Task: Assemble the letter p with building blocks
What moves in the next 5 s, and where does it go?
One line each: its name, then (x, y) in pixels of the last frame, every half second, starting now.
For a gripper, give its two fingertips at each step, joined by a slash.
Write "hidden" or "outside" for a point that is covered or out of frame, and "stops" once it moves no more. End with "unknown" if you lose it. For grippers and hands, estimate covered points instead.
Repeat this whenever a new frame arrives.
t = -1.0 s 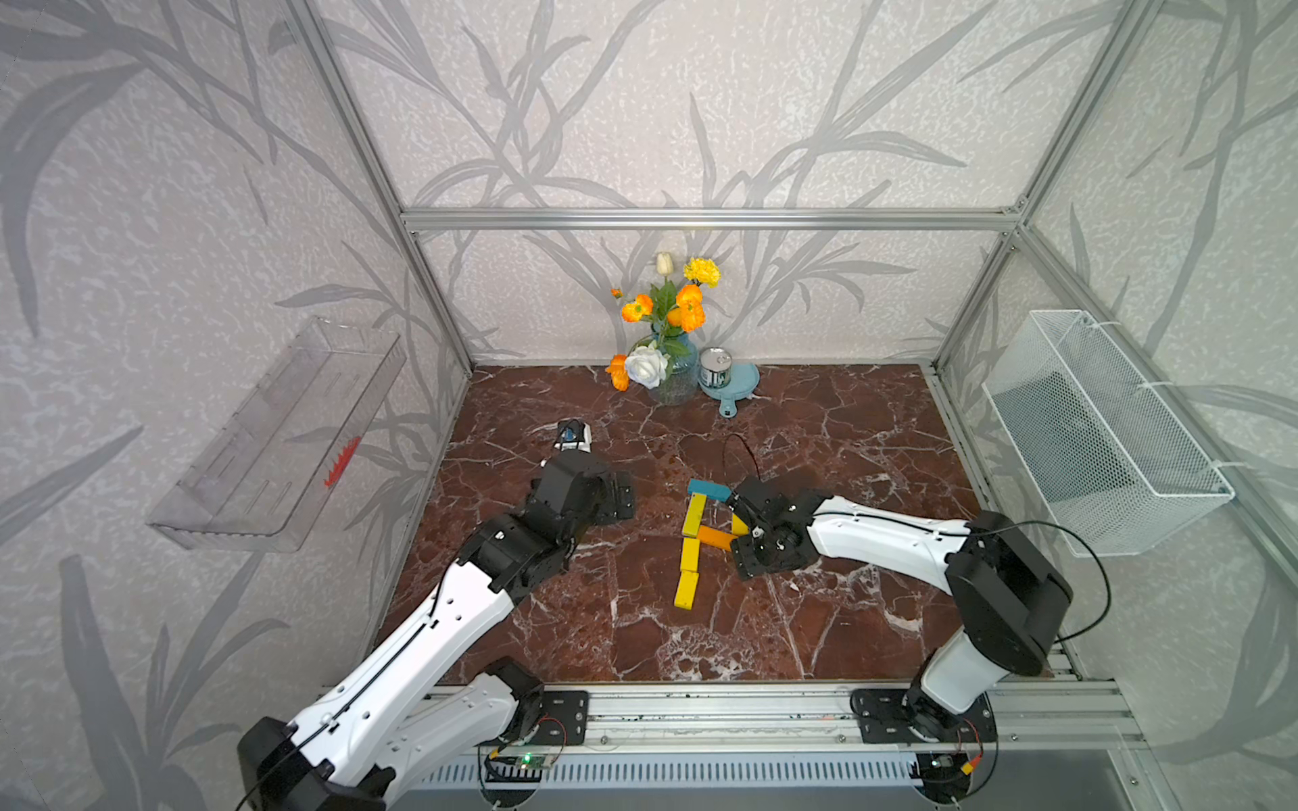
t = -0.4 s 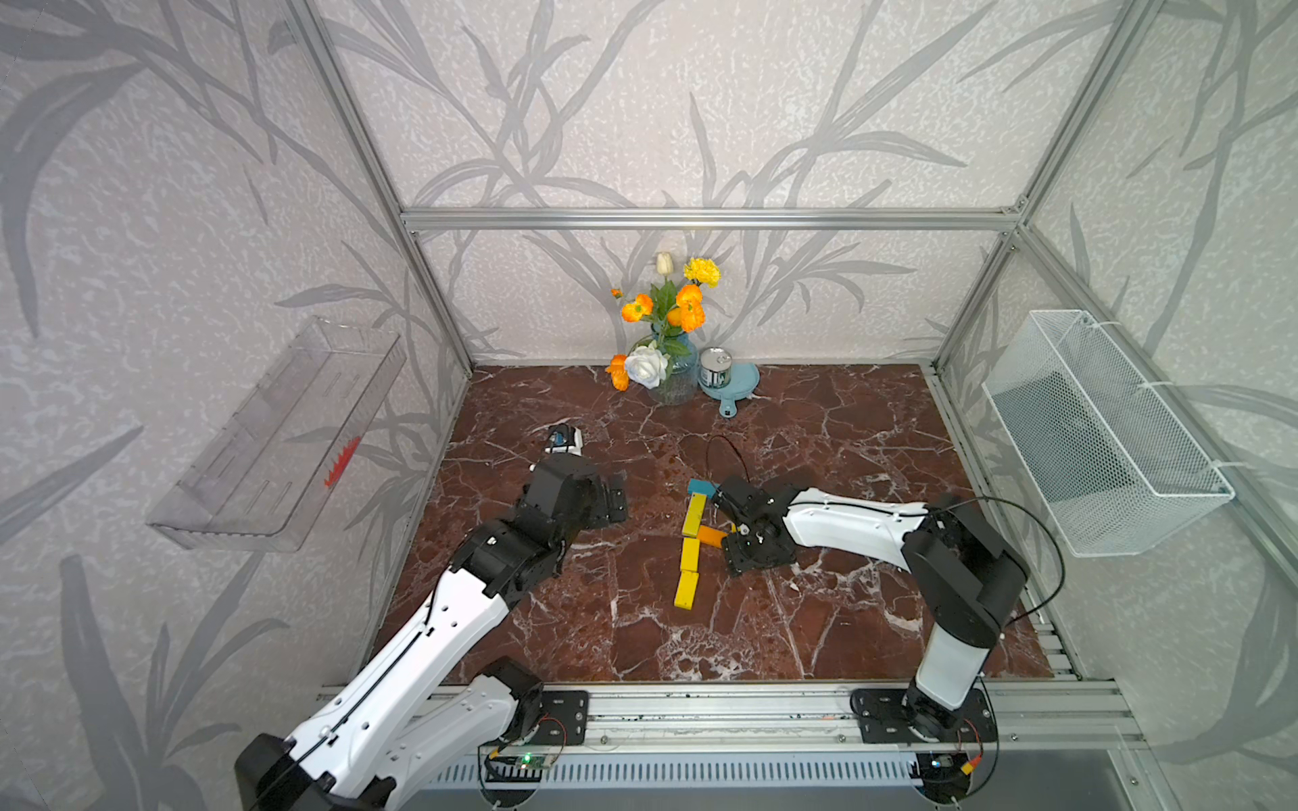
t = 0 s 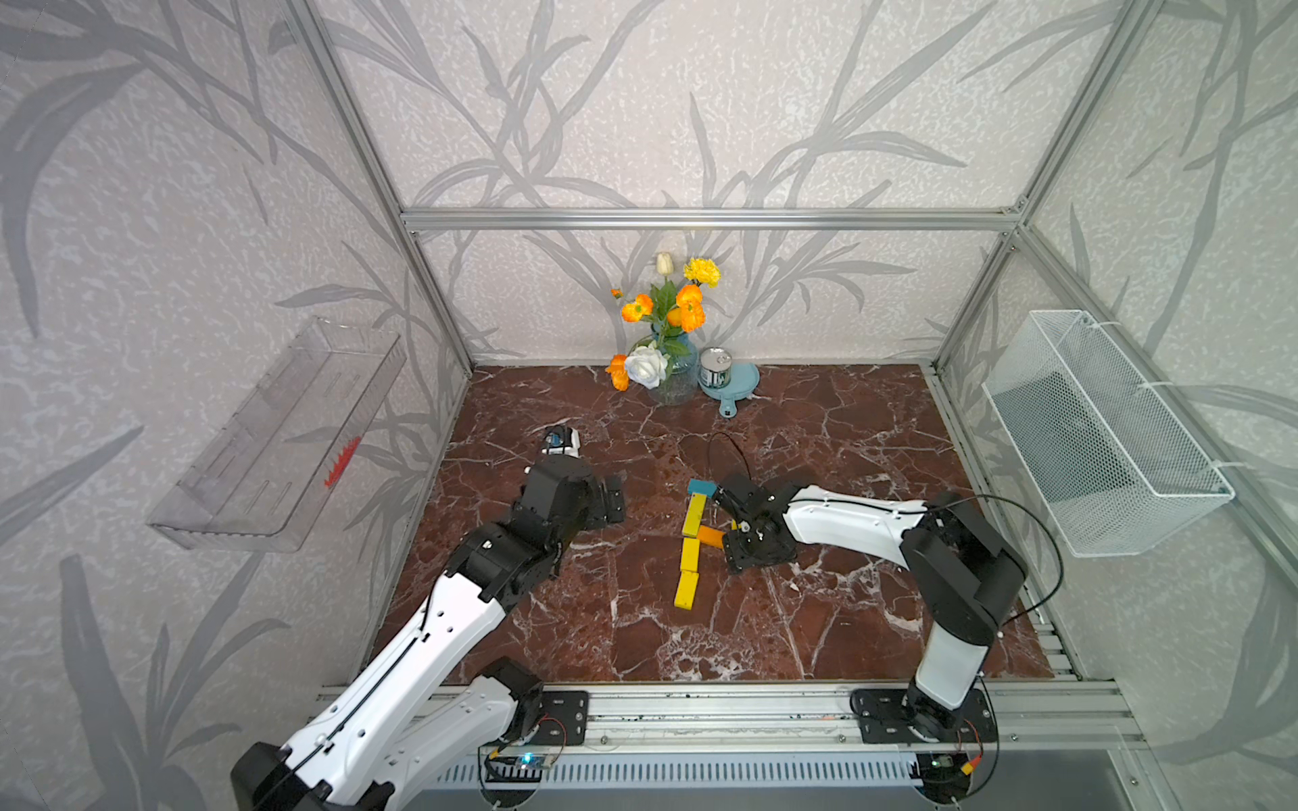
robot's left gripper: (560, 486)/(618, 481) (560, 487)/(618, 482) (562, 492)/(619, 488) (531, 483)/(590, 473) (530, 483)/(588, 473) (528, 483)/(586, 472) (537, 483)/(594, 475) (526, 472)/(582, 464) (505, 488)/(558, 477) (506, 496)/(557, 487) (504, 483)/(556, 472)
robot's right gripper: (734, 562)/(772, 555) (742, 554)/(779, 548) (732, 556)/(769, 547) (712, 580)/(750, 569) (704, 585)/(742, 573) (698, 582)/(736, 570) (740, 526)/(787, 518) (820, 489)/(870, 489) (850, 484)/(902, 483) (836, 480)/(884, 475) (765, 431)/(808, 420)

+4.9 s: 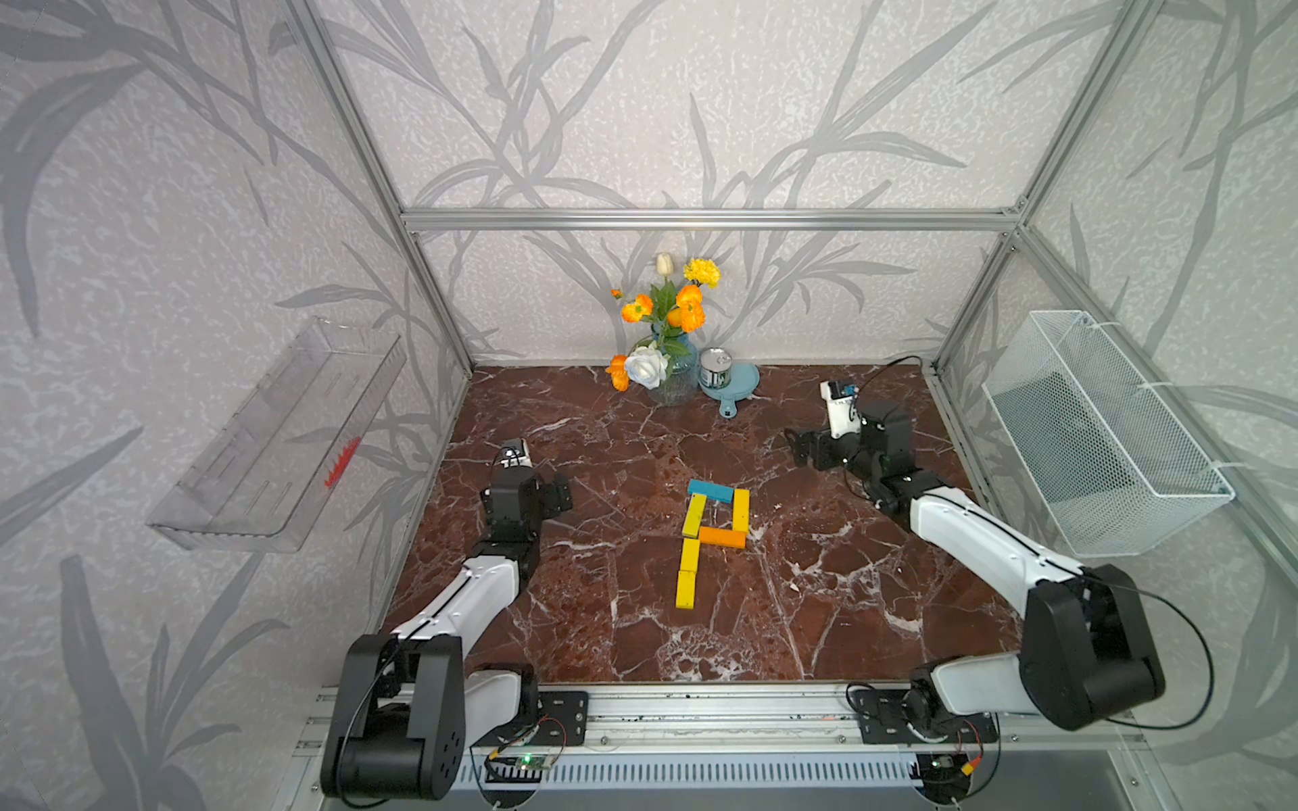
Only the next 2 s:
robot's right gripper: (786, 431)/(830, 420) (715, 451)/(757, 439) (823, 463)/(872, 462) (845, 487)/(894, 488) (829, 480)/(874, 474)

